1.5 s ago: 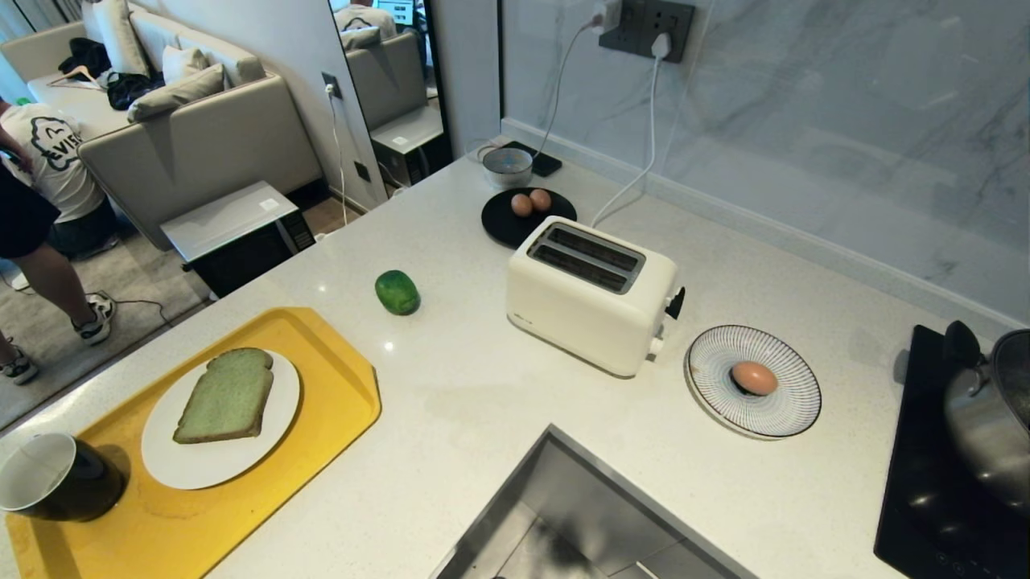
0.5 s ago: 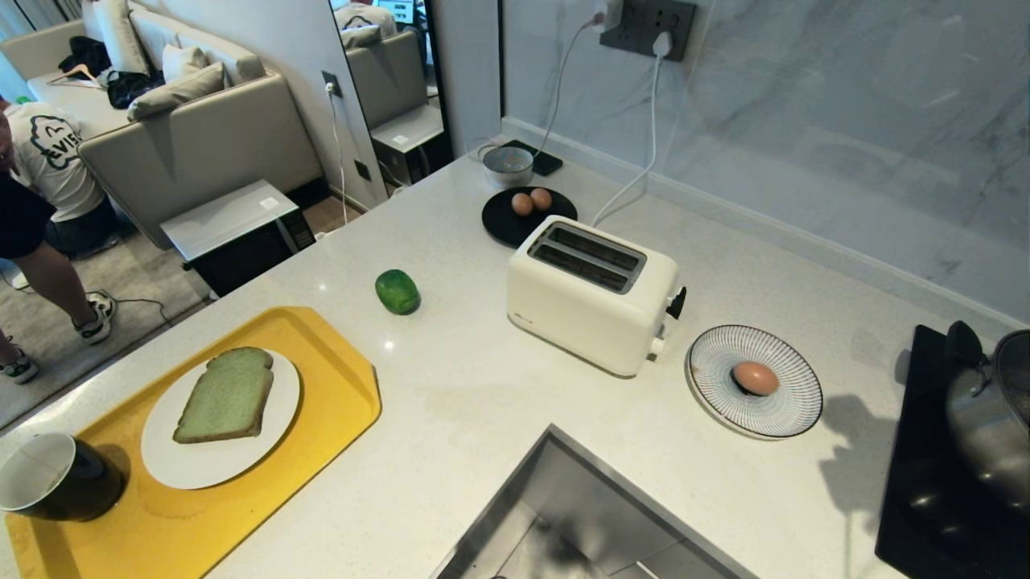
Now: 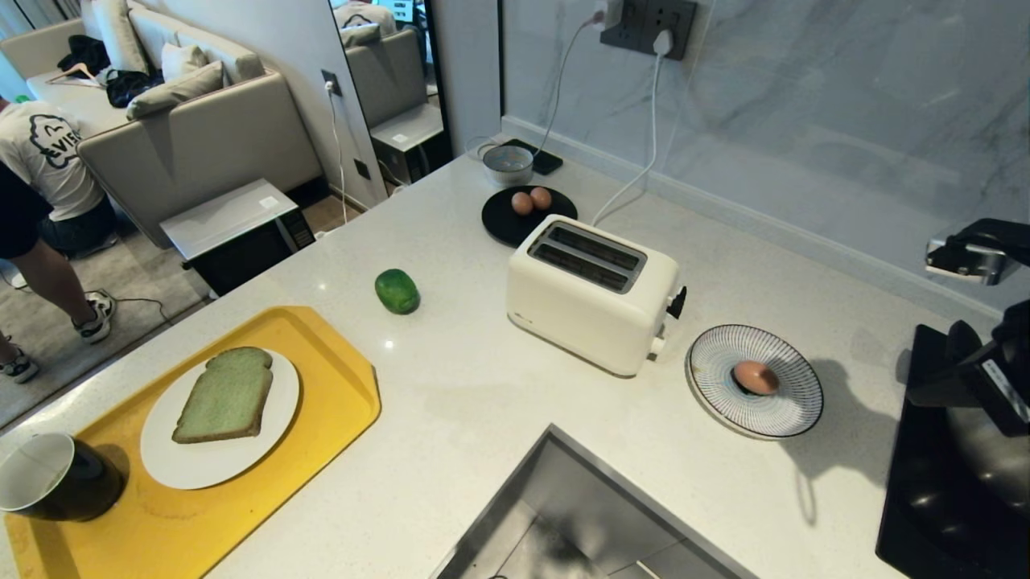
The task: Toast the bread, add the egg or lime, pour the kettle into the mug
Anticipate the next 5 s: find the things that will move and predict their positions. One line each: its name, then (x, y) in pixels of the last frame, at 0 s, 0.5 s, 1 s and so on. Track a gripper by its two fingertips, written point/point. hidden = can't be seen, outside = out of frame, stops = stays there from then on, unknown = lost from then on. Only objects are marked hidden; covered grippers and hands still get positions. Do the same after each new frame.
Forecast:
robot's right gripper: (923, 400)/(943, 387) (834, 391)/(874, 353) (803, 409)/(832, 355) (786, 422)/(813, 367) (763, 411)/(791, 359) (754, 410)/(781, 360) (749, 408)/(777, 358) (746, 403)/(774, 355) (747, 401)/(771, 359) (753, 390)/(765, 370) (760, 391)/(772, 371)

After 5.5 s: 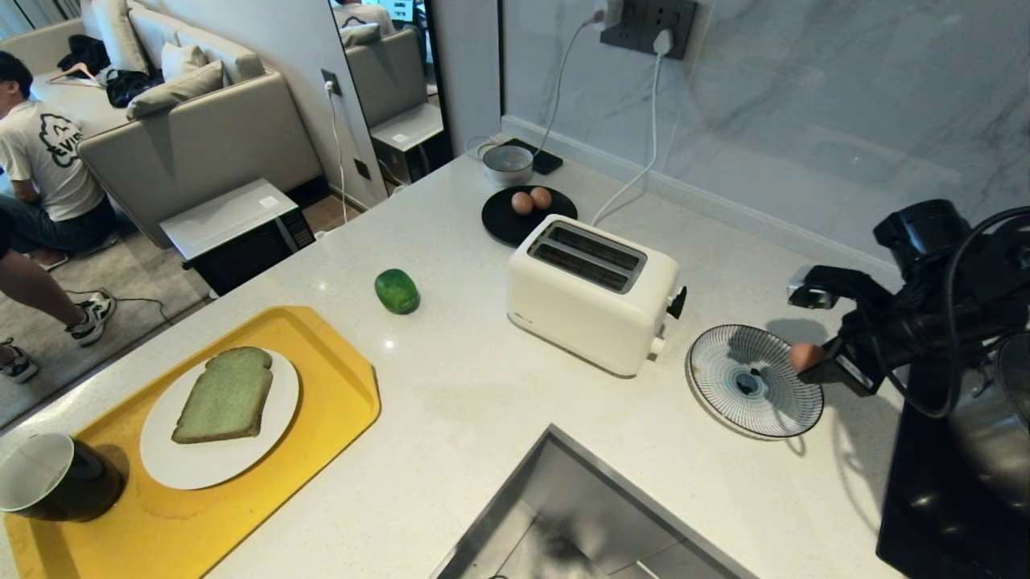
brown egg: (811, 359) (928, 325) (996, 308) (1001, 291) (996, 295) (976, 309) (904, 324) (787, 347) (704, 364) (667, 366) (664, 358)
black electric kettle: hidden hidden hidden (122, 413) (274, 329) (391, 297) (446, 282) stops
robot's right gripper: (810, 379)/(824, 358) (915, 335)/(950, 320) (978, 328)/(1021, 309) (987, 317)/outside (986, 317)/(1028, 295) (972, 335)/(1013, 312) (904, 354)/(937, 326) (776, 366)/(800, 337) (701, 389)/(719, 360) (670, 384)/(683, 354) (667, 379)/(678, 351)

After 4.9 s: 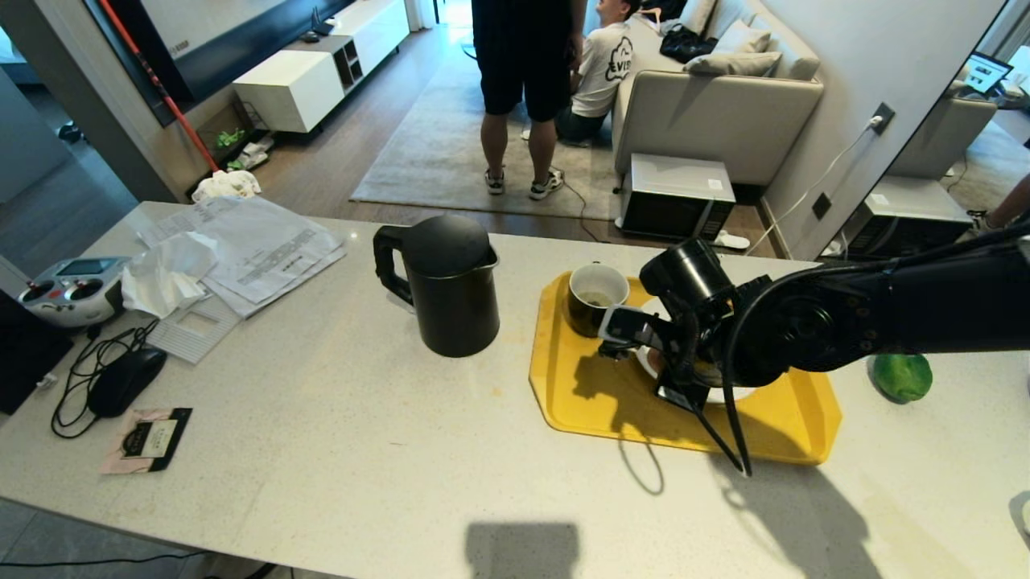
robot's right gripper: (671, 378)/(682, 349) (663, 376)/(674, 350) (668, 373)/(679, 348) (674, 374)/(685, 349) (672, 380)/(694, 336) (699, 376)/(730, 318) (818, 306)/(824, 300) outside outside outside outside

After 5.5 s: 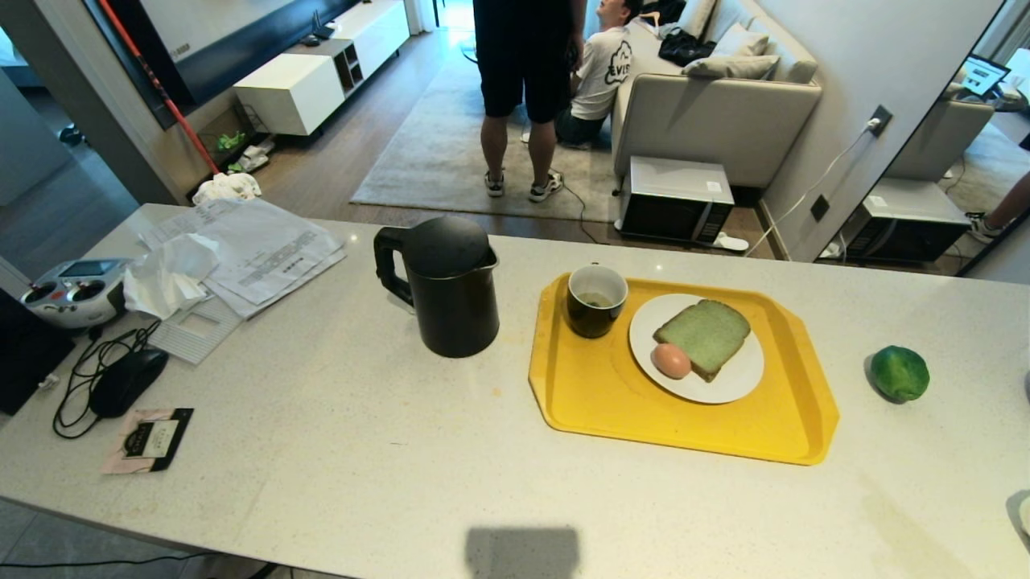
robot's left gripper: outside outside outside outside outside (157, 309)/(159, 309) (222, 327)/(224, 327) (255, 357)/(257, 358) (266, 345)/(267, 345) (275, 335)/(276, 335) (278, 318)/(302, 325)

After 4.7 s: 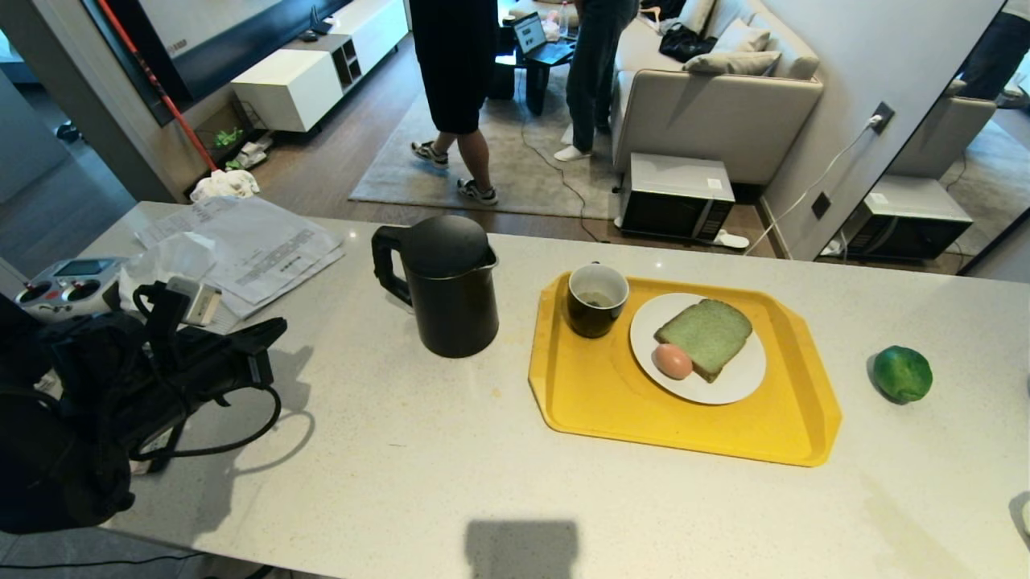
robot's left gripper: (280, 328)/(282, 328) (284, 308)/(320, 319) (298, 281)/(345, 297) (320, 273)/(368, 291) (336, 252)/(383, 272) (355, 251)/(402, 273) (368, 260)/(411, 284) (368, 253)/(411, 277) (366, 234)/(411, 258) (372, 256)/(416, 279) (344, 246)/(393, 267)

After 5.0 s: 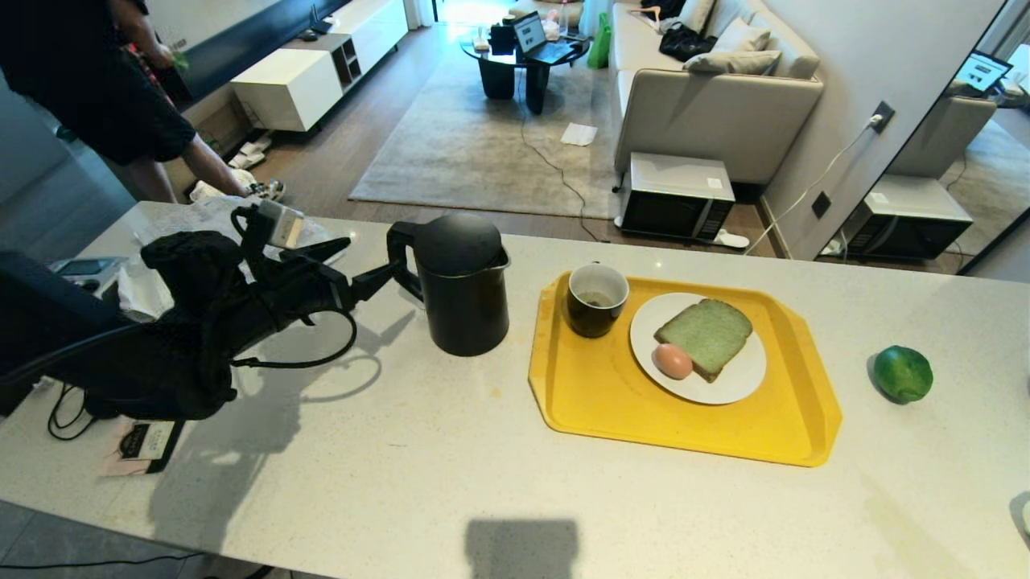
brown egg: (673, 360) (673, 360) (673, 360) (678, 375) (685, 395) stops
black electric kettle: (457, 281) (457, 281) (457, 281) (456, 294) (454, 311) stops
robot's left gripper: (344, 246)/(393, 267) (250, 179)/(314, 187) (138, 110)/(216, 106) (40, 107)/(137, 96) (18, 86)/(119, 73) (51, 95)/(147, 84) (135, 257)/(219, 255) (199, 277)/(268, 287) (238, 271)/(302, 285) (264, 289)/(322, 307) (305, 279)/(357, 304)

